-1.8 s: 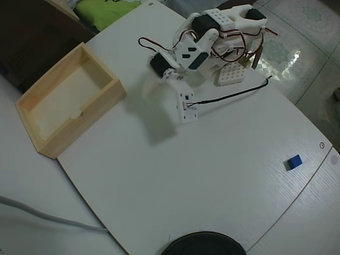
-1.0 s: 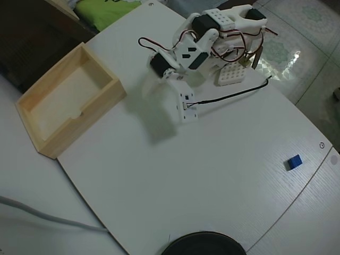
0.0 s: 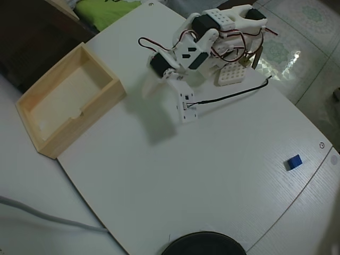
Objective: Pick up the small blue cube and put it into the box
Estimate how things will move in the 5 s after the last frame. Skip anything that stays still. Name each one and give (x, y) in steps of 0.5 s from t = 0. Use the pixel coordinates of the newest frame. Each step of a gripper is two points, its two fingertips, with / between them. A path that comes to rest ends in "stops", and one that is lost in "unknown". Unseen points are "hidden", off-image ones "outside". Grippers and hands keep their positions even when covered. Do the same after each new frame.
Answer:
white robot gripper: (144, 97)/(147, 97) (144, 97)/(147, 97) (144, 97)/(147, 97) (143, 93)/(147, 94) (140, 84)/(145, 85) (129, 68)/(134, 69) (113, 63)/(122, 64) (171, 85)/(174, 82) (248, 113)/(242, 104) (276, 135)/(263, 117) (285, 142)/(269, 122)

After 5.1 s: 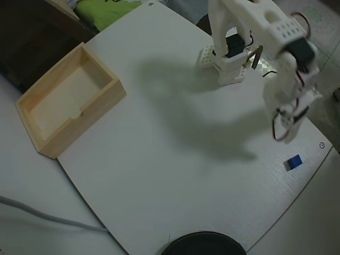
small blue cube: (295, 162) (295, 162) (295, 162) (295, 162) (295, 162) (293, 160) (288, 156) (282, 162) (264, 176) (200, 175) (99, 126)
white robot gripper: (287, 143)/(270, 122) (297, 161)/(278, 139) (307, 169)/(286, 147) (311, 167)/(290, 146) (310, 168)/(290, 148) (300, 164)/(284, 150) (294, 160)/(284, 150) (288, 167)/(278, 155) (273, 186)/(261, 167) (210, 187)/(200, 168) (104, 138)/(103, 123)

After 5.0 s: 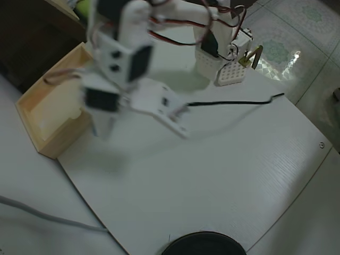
small blue cube: (99, 126) (66, 80) (59, 72) (79, 101) (83, 108) stops
white robot gripper: (104, 138)/(103, 123) (60, 89)/(71, 78) (53, 80)/(66, 70) (48, 83)/(65, 71) (63, 68)/(81, 60) (85, 49)/(102, 46) (106, 30)/(122, 32) (129, 67)/(134, 68) (137, 88)/(141, 88) (134, 96)/(137, 97) (136, 103)/(140, 104)

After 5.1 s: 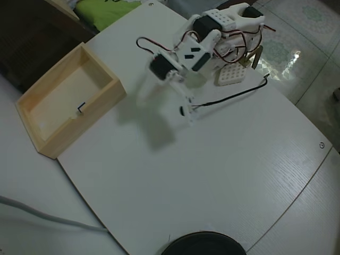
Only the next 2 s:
white robot gripper: (138, 105)/(142, 105) (154, 113)/(157, 113) stops

